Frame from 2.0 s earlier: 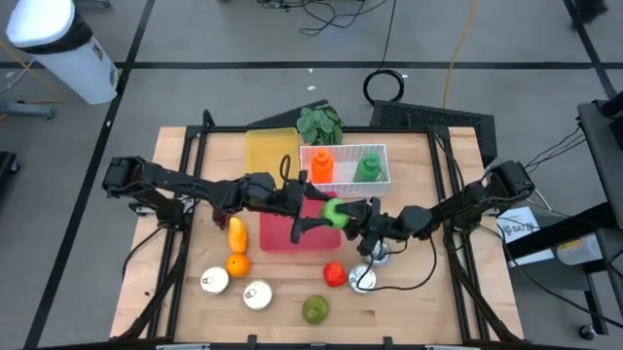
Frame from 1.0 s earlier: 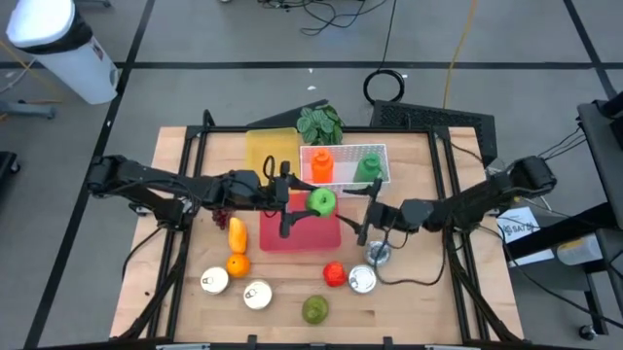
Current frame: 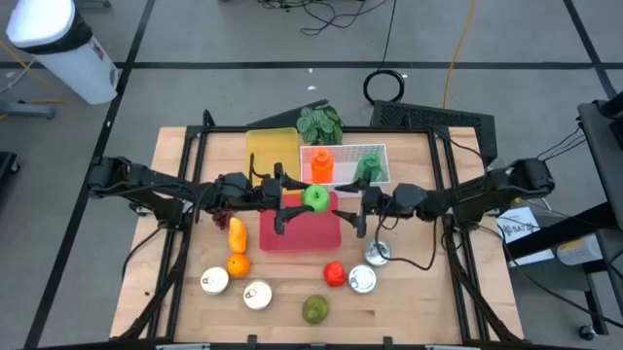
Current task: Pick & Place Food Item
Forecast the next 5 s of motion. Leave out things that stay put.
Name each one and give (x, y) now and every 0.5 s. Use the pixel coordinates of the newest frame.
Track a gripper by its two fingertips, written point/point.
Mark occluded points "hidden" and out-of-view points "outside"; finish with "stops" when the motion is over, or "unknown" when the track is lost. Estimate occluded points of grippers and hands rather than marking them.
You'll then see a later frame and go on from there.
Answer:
green apple: (315, 198) (315, 203) (317, 208) (318, 212) (318, 213) (319, 213) (318, 210) (302, 187) (277, 158) (262, 143) (261, 144)
robot's left gripper: (312, 188)/(313, 207) (313, 191)/(313, 209) (310, 186)/(312, 210) (321, 193)/(323, 215) (319, 201)/(320, 217) (319, 206)/(319, 214) (319, 210)/(319, 210) (307, 190)/(307, 190) (274, 144)/(274, 144) (258, 139)/(258, 139) (261, 141)/(261, 141)
robot's right gripper: (330, 208)/(333, 188) (310, 219)/(311, 191) (311, 222)/(311, 201) (312, 225)/(312, 204) (312, 225)/(312, 204) (312, 225)/(312, 203) (311, 222)/(313, 200) (312, 224)/(313, 199) (323, 222)/(323, 196) stops

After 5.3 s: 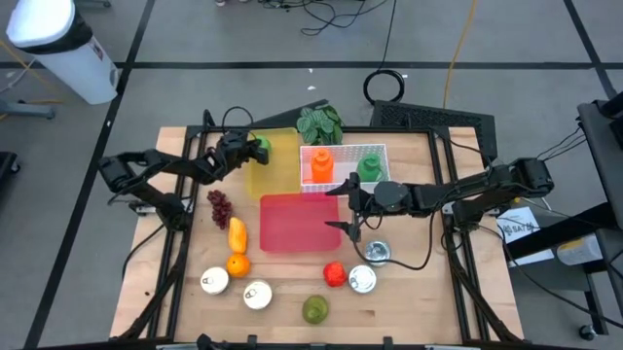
purple grape bunch: (220, 209) (220, 209) (220, 209) hidden hidden hidden hidden (253, 198) (264, 170) (282, 146) (284, 139)
robot's left gripper: (259, 141)/(261, 141) (255, 138)/(260, 140) (252, 131)/(262, 135) (248, 180)/(254, 187) (225, 216)/(232, 219) (222, 221)/(227, 223) (235, 210)/(235, 210) (249, 168)/(250, 169) (262, 128)/(263, 129) (283, 119)/(284, 119) (282, 111)/(283, 111)

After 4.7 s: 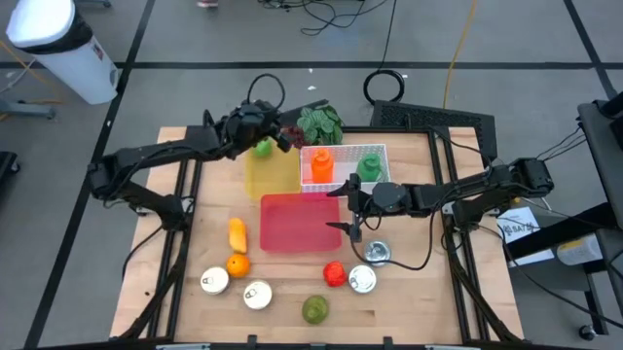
purple grape bunch: (290, 137) (280, 140) (279, 142) (279, 143) (278, 144) (276, 147) (276, 153) (277, 158) hidden (280, 158) (280, 158)
robot's left gripper: (284, 114)/(285, 114) (282, 111)/(283, 111) (280, 114)/(280, 114) (280, 118)/(281, 118) (279, 123)/(279, 123) (277, 120)/(277, 121) (286, 124)/(286, 124) (285, 126)/(288, 127) (283, 167)/(284, 168) (281, 166)/(281, 166) (291, 151)/(292, 152)

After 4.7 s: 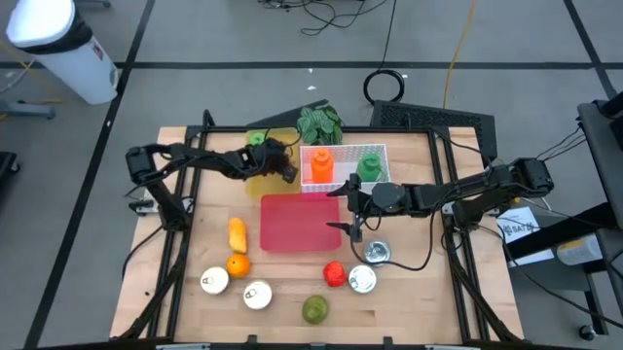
red tomato: (334, 274) (334, 274) (334, 274) (334, 274) (334, 274) (334, 274) (334, 274) (334, 274) (334, 274) (329, 278) (323, 281)
robot's left gripper: (287, 159)/(288, 160) (288, 143)/(289, 144) (281, 166)/(281, 166) (286, 159)/(287, 160) (288, 153)/(289, 153) (288, 156)/(290, 157) (283, 153)/(285, 154) (285, 172)/(287, 173) (292, 189)/(294, 190) stops
robot's right gripper: (325, 223)/(326, 196) (325, 223)/(326, 196) (325, 223)/(326, 196) (325, 223)/(326, 196) (325, 222)/(326, 196) (326, 223)/(326, 197) (336, 235)/(335, 211) (349, 280)/(338, 255) (344, 290)/(341, 264) (338, 306)/(333, 280) (333, 298)/(327, 272)

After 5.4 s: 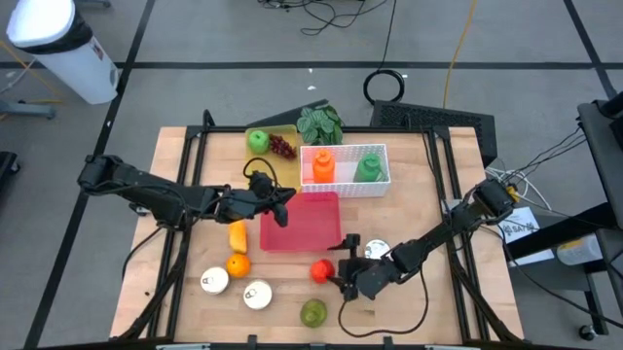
red tomato: (322, 271) (324, 271) (322, 267) (323, 267) (329, 267) (348, 250) (344, 223) (339, 228) (330, 234) (321, 241) (323, 247)
robot's left gripper: (295, 190)/(296, 191) (295, 190)/(296, 192) (295, 190)/(296, 191) (295, 190)/(296, 191) (296, 190)/(297, 192) (298, 187)/(299, 188) (309, 191)/(310, 193) (315, 201)/(316, 205) (317, 222)/(315, 243) (316, 231)/(311, 253) (323, 238)/(317, 260)
robot's right gripper: (326, 277)/(327, 250) (327, 283)/(333, 257) (323, 284)/(327, 259) (323, 279)/(327, 257) (328, 277)/(330, 259) (358, 263)/(357, 243) (348, 227)/(348, 208) (347, 232)/(344, 214) (331, 242)/(328, 224) (326, 247)/(321, 228) (325, 248)/(321, 229)

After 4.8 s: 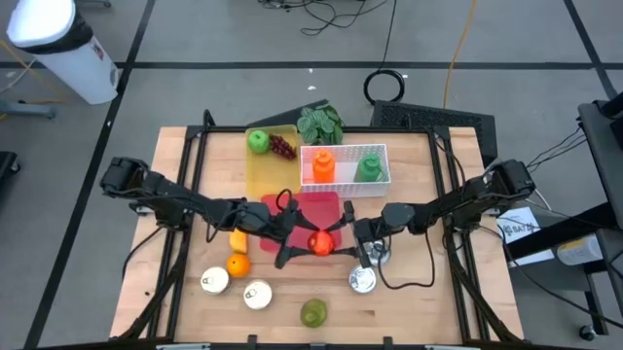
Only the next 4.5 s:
red tomato: (321, 243) (323, 248) (322, 246) (320, 240) (317, 231) (295, 204) (272, 176) (259, 159) stops
robot's left gripper: (319, 233)/(315, 255) (325, 236)/(320, 259) (325, 237)/(321, 255) (327, 231)/(323, 257) (324, 224)/(323, 246) (274, 170)/(285, 187) (254, 154)/(268, 162) stops

